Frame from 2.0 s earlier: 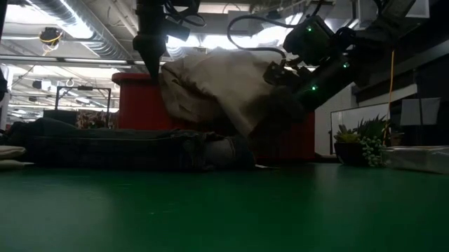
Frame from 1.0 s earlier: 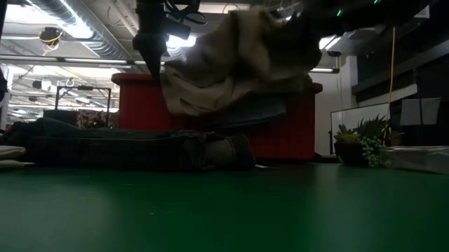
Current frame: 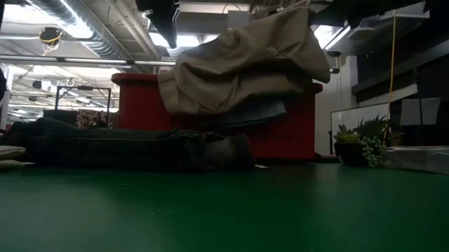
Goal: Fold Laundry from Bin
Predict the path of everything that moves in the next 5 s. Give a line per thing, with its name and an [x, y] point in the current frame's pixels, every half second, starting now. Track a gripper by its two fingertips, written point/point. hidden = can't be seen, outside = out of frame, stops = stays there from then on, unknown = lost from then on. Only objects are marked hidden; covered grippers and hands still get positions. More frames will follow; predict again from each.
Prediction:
khaki pants: [249, 66] [251, 68] [254, 72] [255, 74] [255, 74] [254, 75] [254, 74] [253, 72] [259, 47] [258, 19] [235, 7]
left gripper: [172, 49]/[175, 47] [173, 54]/[177, 52] [180, 57]/[184, 55] [184, 67]/[188, 65] [177, 71]/[180, 69] [174, 83]/[177, 79] [175, 77]/[178, 75] [176, 67]/[179, 65] [173, 56]/[177, 54] outside outside
right gripper: [307, 17]/[309, 22] [316, 23]/[318, 27] [328, 31]/[330, 35] [330, 33]/[333, 37] [330, 35]/[333, 39] [330, 36]/[333, 40] [330, 36]/[333, 40] [330, 35]/[333, 39] [332, 21]/[334, 25] outside outside

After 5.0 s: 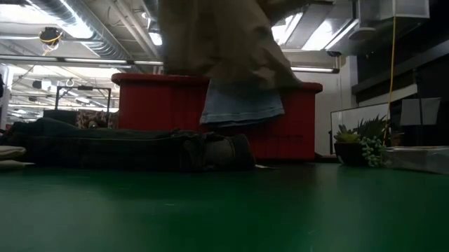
khaki pants: [235, 7] [242, 7] [316, 28] [246, 70] [246, 76] [246, 109] [246, 126] [249, 150] [251, 155] [253, 160] [253, 162]
left gripper: outside outside outside outside outside outside outside [116, 84]/[121, 81] [123, 92]/[128, 90] [120, 99]/[124, 96] [100, 102]/[105, 99]
right gripper: outside outside outside outside outside outside [352, 21]/[356, 25] [343, 87]/[347, 91] [340, 98]/[345, 101] [337, 99]/[342, 105] [333, 76]/[339, 88]

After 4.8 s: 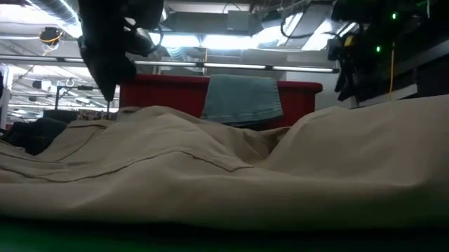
khaki pants: [253, 162] [253, 162] [253, 162] [253, 162] [253, 162] [253, 162] [254, 163] [256, 167] [267, 172] stops
left gripper: [108, 103]/[112, 99] [89, 101]/[94, 99] [108, 86]/[113, 83] [109, 57]/[116, 53] [91, 86]/[100, 82] [79, 104]/[88, 100] [59, 128]/[70, 123] [16, 184]/[33, 178] [9, 187]/[26, 180] [0, 189]/[14, 182] [0, 189]/[14, 182]
right gripper: [335, 92]/[340, 101] [328, 53]/[339, 69] [342, 29]/[359, 57] [368, 57]/[390, 76] outside outside outside outside outside outside outside

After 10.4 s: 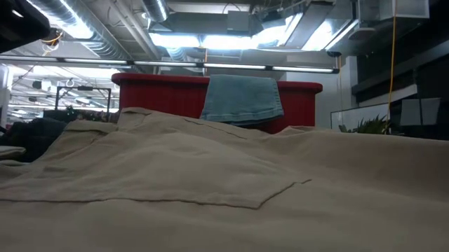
khaki pants: [268, 183] [268, 183] [266, 167] [263, 125] [260, 90] [260, 88] [258, 89] [254, 96] [242, 122] [241, 134] [240, 141]
left gripper: outside outside outside outside outside outside outside outside [122, 71]/[130, 67] [115, 88]/[123, 82] [105, 97]/[116, 88]
right gripper: outside outside outside outside outside outside outside outside [369, 62]/[375, 64] [355, 88]/[362, 91] [346, 106]/[354, 109]

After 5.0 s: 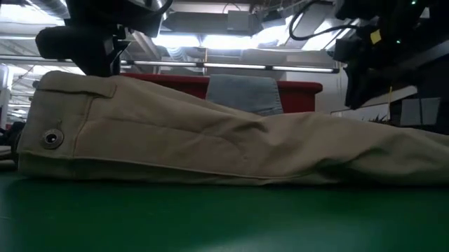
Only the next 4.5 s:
khaki pants: [240, 141] [240, 141] [240, 141] [239, 141] [237, 141] [237, 141] [237, 141] [235, 149] [232, 152] [232, 151]
left gripper: [105, 97]/[116, 88] [140, 74]/[149, 67] [175, 51]/[183, 45] [143, 106]/[151, 101] [119, 136]/[129, 132] [151, 95]/[157, 91] [130, 69]/[137, 66] [72, 144]/[82, 140] [12, 156]/[25, 151] [35, 106]/[50, 101]
right gripper: [346, 106]/[354, 109] [320, 96]/[328, 99] [294, 85]/[303, 89] [289, 110]/[301, 115] [305, 139]/[321, 142] [306, 130]/[326, 133] [334, 123]/[355, 127] [355, 148]/[381, 153] [372, 154]/[400, 160] [370, 124]/[390, 133]

